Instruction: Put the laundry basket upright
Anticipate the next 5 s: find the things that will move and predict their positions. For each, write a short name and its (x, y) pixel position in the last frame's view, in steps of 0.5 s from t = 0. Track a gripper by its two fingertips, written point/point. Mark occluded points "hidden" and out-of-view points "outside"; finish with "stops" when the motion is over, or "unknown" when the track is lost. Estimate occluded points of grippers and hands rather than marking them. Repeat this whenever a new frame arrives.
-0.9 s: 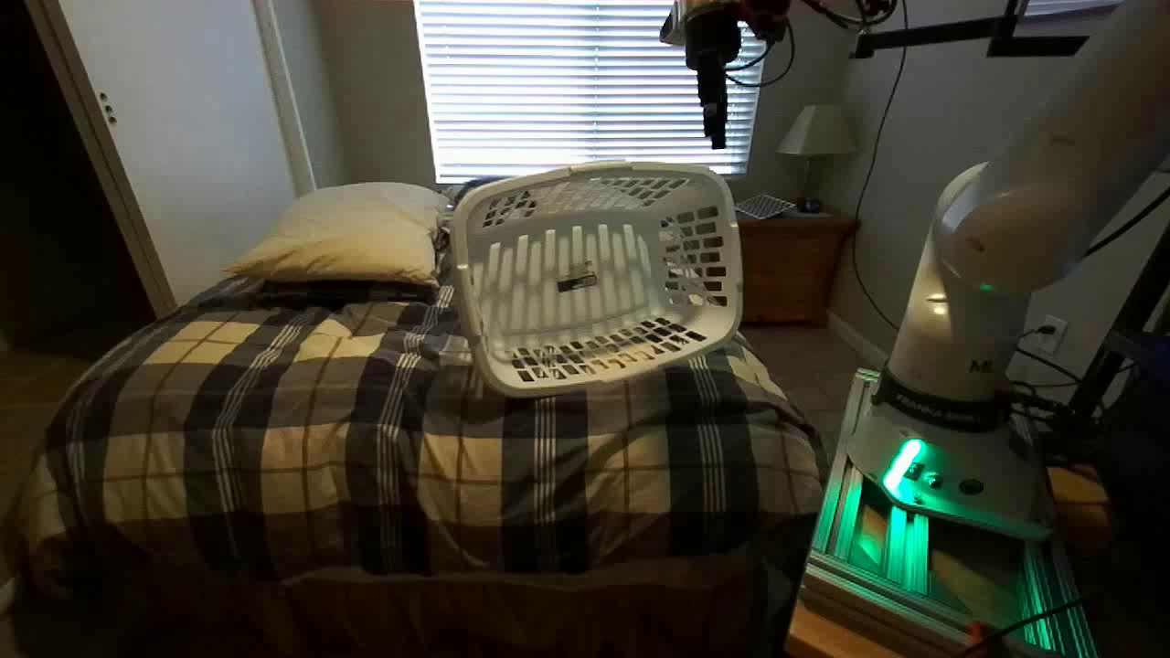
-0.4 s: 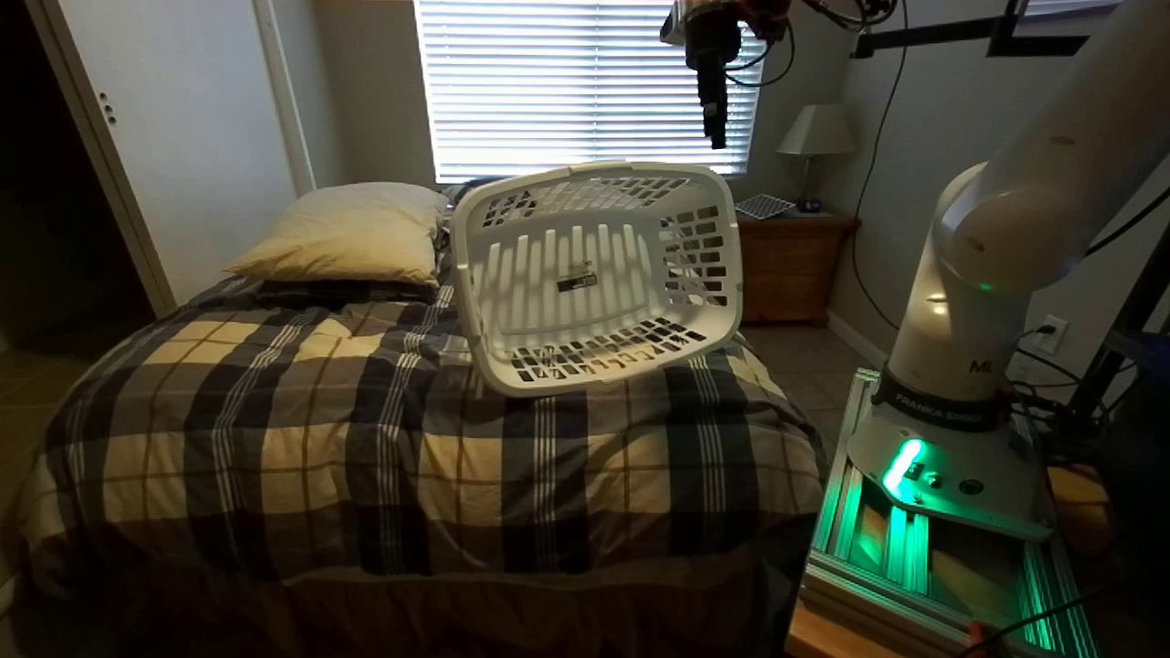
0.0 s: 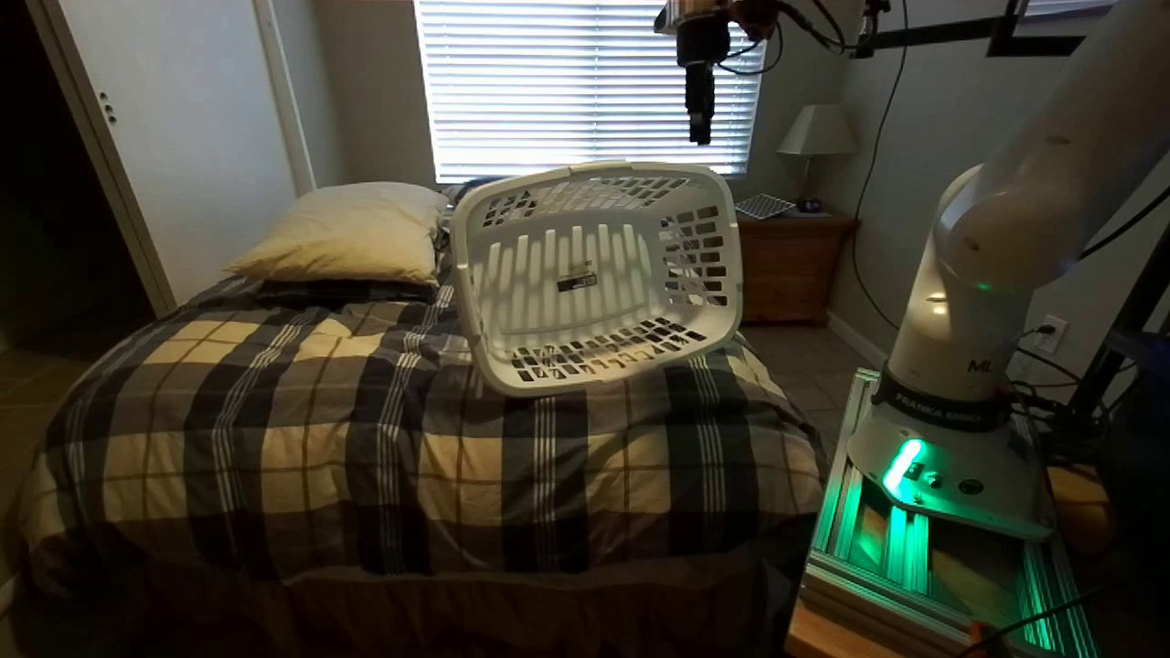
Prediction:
gripper: (706, 144)/(699, 143) (683, 134)/(687, 148) (643, 125)/(654, 149) (639, 124)/(650, 150) (621, 122)/(632, 149) (612, 142)/(626, 166) (620, 162)/(628, 173) (617, 165)/(622, 170) (610, 136)/(613, 139) (606, 136)/(611, 140) (602, 159)/(611, 168)

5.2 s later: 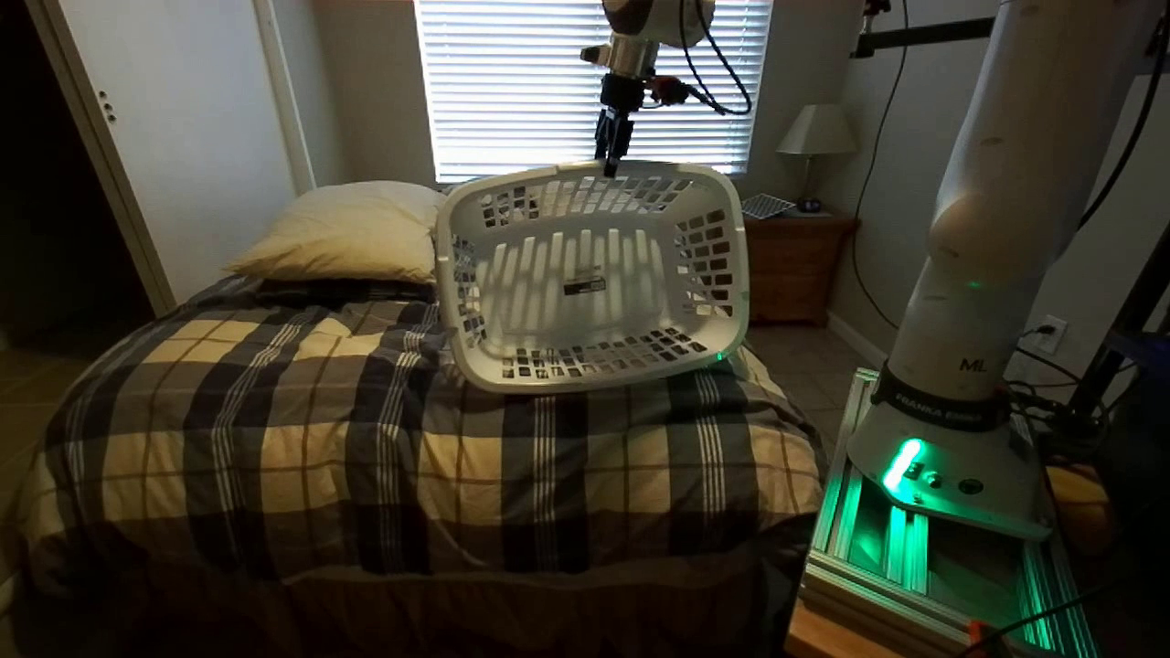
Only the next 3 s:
gripper: (600, 166)/(610, 177) (591, 144)/(600, 162) (592, 131)/(601, 156) (582, 120)/(590, 150) (580, 122)/(585, 145) (589, 83)/(590, 103) (611, 73)/(608, 94)

